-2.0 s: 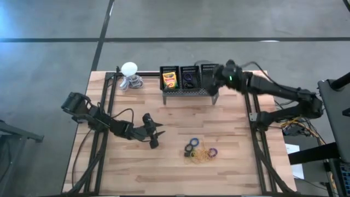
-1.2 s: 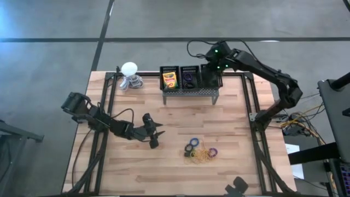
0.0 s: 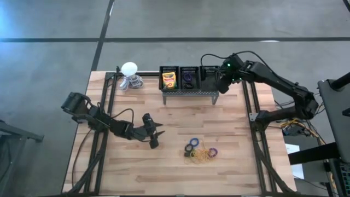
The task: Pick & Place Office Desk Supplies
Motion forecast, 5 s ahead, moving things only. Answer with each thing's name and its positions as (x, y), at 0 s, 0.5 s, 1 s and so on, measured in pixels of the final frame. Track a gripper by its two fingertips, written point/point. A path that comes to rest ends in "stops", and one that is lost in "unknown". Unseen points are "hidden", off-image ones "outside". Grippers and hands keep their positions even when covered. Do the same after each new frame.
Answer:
yellow rubber band: (204, 150) (204, 150) (204, 150) (204, 150) (207, 130) (211, 105) (208, 82) (196, 73) (202, 75) stops
robot's right gripper: (222, 81)/(224, 78) (214, 101)/(215, 98) (205, 143)/(206, 139) (204, 146)/(206, 142) (203, 145)/(203, 144) (206, 110)/(206, 110) (216, 74)/(216, 74) (196, 67)/(196, 67) (208, 62)/(208, 62) (210, 72)/(210, 72) (211, 74)/(211, 74)

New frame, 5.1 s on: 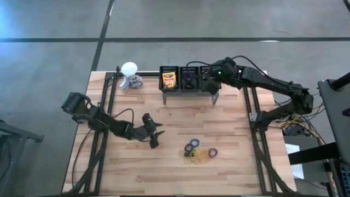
yellow rubber band: (204, 77) (207, 80) (209, 82) stops
black hair tie: (189, 148) (189, 148) (189, 148) (189, 148) (189, 148) (189, 147) (189, 147) (193, 144) (185, 134) (181, 116) hidden
robot's right gripper: (212, 74)/(212, 74) (210, 76)/(213, 72) (201, 109)/(202, 102) (195, 139)/(195, 132) (193, 152)/(191, 146) (191, 153)/(189, 148) (190, 151)/(190, 149) (193, 147)/(193, 146) (184, 136)/(184, 135) (180, 120)/(180, 119) (186, 91)/(186, 90)

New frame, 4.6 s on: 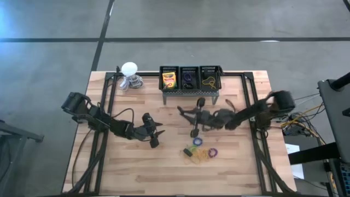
black hair tie: (180, 111) hidden hidden hidden (187, 77) stops
yellow rubber band: (206, 155) (206, 155) (206, 155) (206, 155) (206, 155) (206, 155) (206, 155) (206, 155) (205, 154) (205, 136) (204, 113)
robot's right gripper: (180, 113)/(180, 112) (185, 87)/(186, 85) (186, 77)/(186, 76) (185, 77)/(188, 72) (187, 105)/(189, 98) (199, 129)/(200, 123) (208, 148)/(208, 143) (207, 152)/(208, 148) (207, 151)/(207, 151) (201, 146)/(201, 146) (204, 109)/(204, 109)

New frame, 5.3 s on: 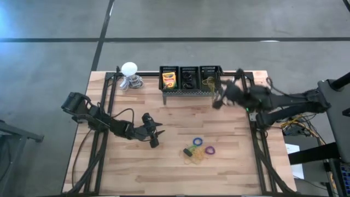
yellow rubber band: (212, 86) (209, 76) (209, 78) stops
black binder clip: (188, 152) (188, 152) (188, 152) (188, 152) (188, 152) (188, 152) (188, 152) (187, 152) (187, 152) (186, 148) (184, 141)
robot's left gripper: (163, 125)/(165, 130) (162, 125)/(165, 130) (162, 124)/(165, 130) (162, 124)/(165, 130) (162, 125)/(165, 130) (168, 130)/(169, 136) (183, 150)/(182, 157) (188, 147)/(187, 153) (186, 148)/(185, 153) (184, 149)/(184, 150) (183, 139)/(183, 139)
robot's right gripper: (210, 79)/(210, 79) (212, 67)/(212, 67) (212, 71)/(213, 70) (208, 78)/(211, 75) (203, 121)/(203, 118) (199, 131)/(199, 129) (195, 138)/(195, 135) (196, 144)/(196, 142) (197, 145)/(197, 143) (197, 145)/(197, 143) (195, 144)/(195, 140)

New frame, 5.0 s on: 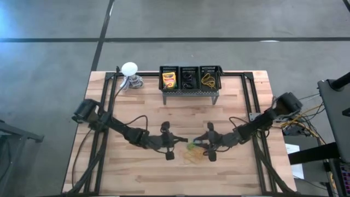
black binder clip: (184, 140) (183, 141) (183, 142) (186, 138) (195, 113) (203, 85) (204, 80) (205, 79) (207, 78) (209, 77) (210, 77)
robot's left gripper: (183, 139)/(183, 139) (181, 140)/(181, 141) (181, 140)/(181, 141) (179, 140)/(179, 148) (171, 135)/(173, 144) stops
robot's right gripper: (194, 144)/(194, 140) (184, 144)/(185, 138) (183, 144)/(184, 142) (186, 142)/(186, 142) (195, 117)/(195, 117) (206, 80)/(206, 80) (206, 81)/(206, 81) (207, 80)/(207, 80) (206, 81)/(209, 77) (205, 80)/(209, 74) (198, 117)/(199, 109)

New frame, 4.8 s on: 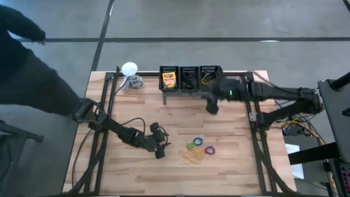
blue hair tie: (197, 142) (197, 142) (197, 142) (198, 141) (197, 136) (194, 111) (191, 86) hidden (190, 75) stops
robot's right gripper: (201, 97)/(203, 90) (199, 139)/(199, 131) (198, 139)/(199, 132) (199, 141)/(200, 135) (198, 139)/(198, 137) (189, 117)/(189, 117) (193, 75)/(193, 74) (191, 73)/(192, 72) (192, 72)/(195, 68) (190, 104)/(191, 99) (203, 136)/(204, 132)

